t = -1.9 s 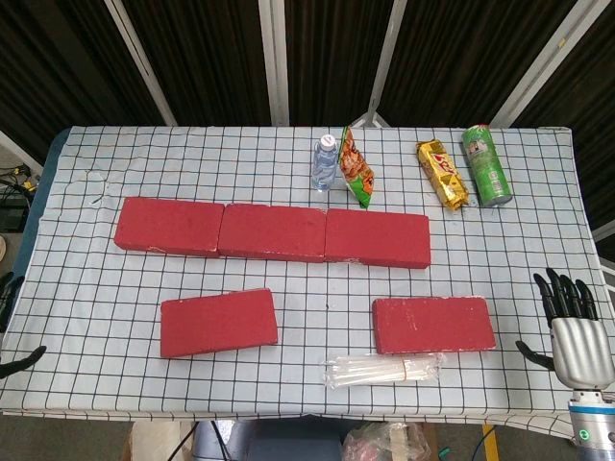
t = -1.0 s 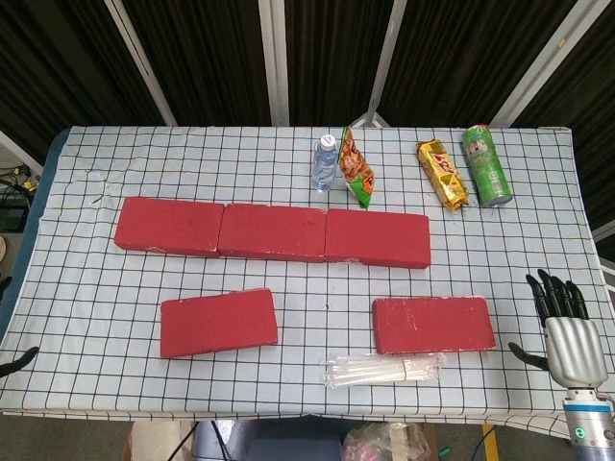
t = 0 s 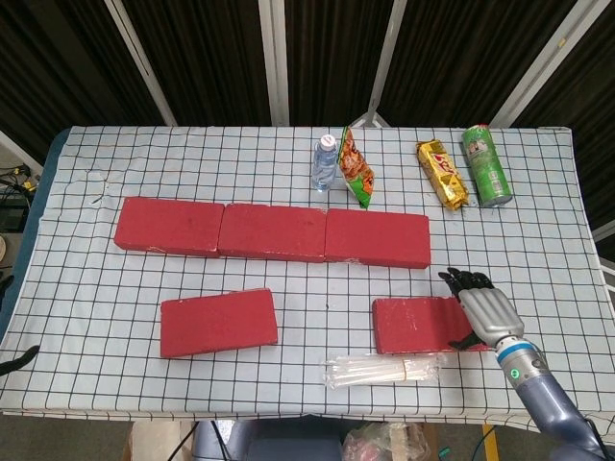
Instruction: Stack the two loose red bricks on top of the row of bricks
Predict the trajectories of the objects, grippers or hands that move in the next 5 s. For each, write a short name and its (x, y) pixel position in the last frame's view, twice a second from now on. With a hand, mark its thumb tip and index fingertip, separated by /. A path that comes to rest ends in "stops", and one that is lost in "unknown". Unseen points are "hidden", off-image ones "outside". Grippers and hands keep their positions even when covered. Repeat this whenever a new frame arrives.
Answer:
red brick: (433, 325) (433, 325) (433, 325) (433, 325) (433, 324) (430, 317) (423, 293) (376, 262) (342, 243) (326, 233) (317, 226)
left robot hand: (37, 347)/(12, 277) (37, 346)/(11, 276) (38, 346)/(13, 276) (39, 346)/(14, 276) (40, 345)/(15, 275) (40, 344)/(15, 274) (39, 341)/(12, 272) (38, 339)/(11, 270) (32, 335)/(5, 267) (25, 333)/(0, 264) (22, 332)/(0, 264)
right robot hand: (450, 344)/(439, 274) (437, 352)/(425, 284) (439, 354)/(427, 288) (439, 354)/(427, 289) (438, 354)/(425, 291) (435, 346)/(422, 286) (430, 322)/(417, 261) (381, 289)/(372, 229) (345, 268)/(339, 211) (329, 256)/(323, 201) (321, 252)/(314, 195)

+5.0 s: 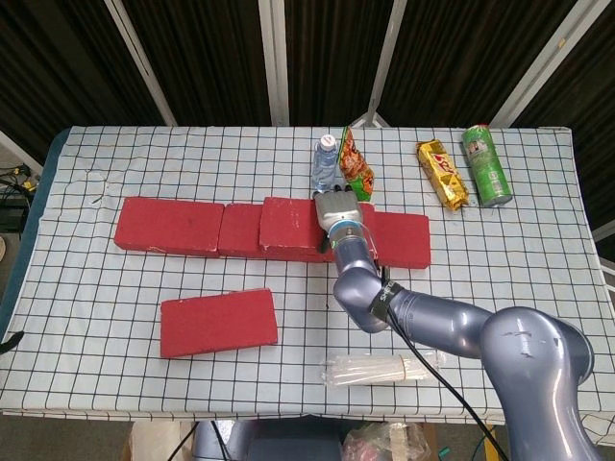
left robot hand: (22, 332)/(0, 264) (20, 332)/(0, 264) (20, 332)/(0, 264) (20, 332)/(0, 264) (20, 333)/(0, 264) (19, 333)/(0, 264) (20, 333)/(0, 265) (25, 335)/(1, 267) (50, 339)/(29, 270) (90, 340)/(83, 270) (144, 343)/(153, 272)
right robot hand: (321, 252)/(314, 195) (321, 248)/(315, 192) (322, 248)/(316, 192) (323, 250)/(316, 194) (324, 251)/(317, 194) (323, 252)/(316, 193) (324, 245)/(316, 182) (354, 243)/(346, 172) (442, 282)/(448, 207) (486, 336)/(503, 263) (486, 357)/(503, 287)

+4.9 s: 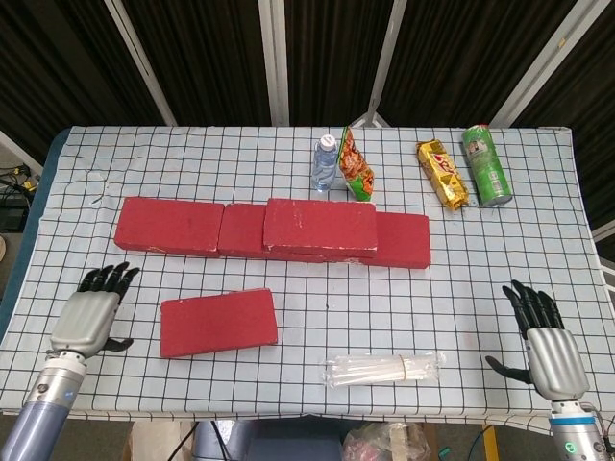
red brick: (218, 324) (218, 324) (218, 324) (218, 324) (217, 323) (205, 306) (187, 278) (179, 242) (184, 219) (192, 219) (200, 219)
left robot hand: (132, 340)/(138, 269) (191, 354)/(210, 286) (198, 355)/(217, 289) (201, 356)/(221, 292) (201, 355)/(221, 293) (191, 339)/(206, 277) (168, 310)/(190, 247) (159, 272)/(184, 210) (162, 246)/(188, 187) (173, 244)/(200, 189) (183, 242)/(209, 190)
right robot hand: (486, 357)/(504, 287) (483, 357)/(500, 287) (484, 356)/(501, 286) (486, 354)/(504, 285) (487, 354)/(505, 284) (487, 353)/(506, 284) (491, 350)/(510, 282) (497, 347)/(517, 279) (505, 341)/(529, 276) (512, 339)/(539, 275) (517, 338)/(546, 274)

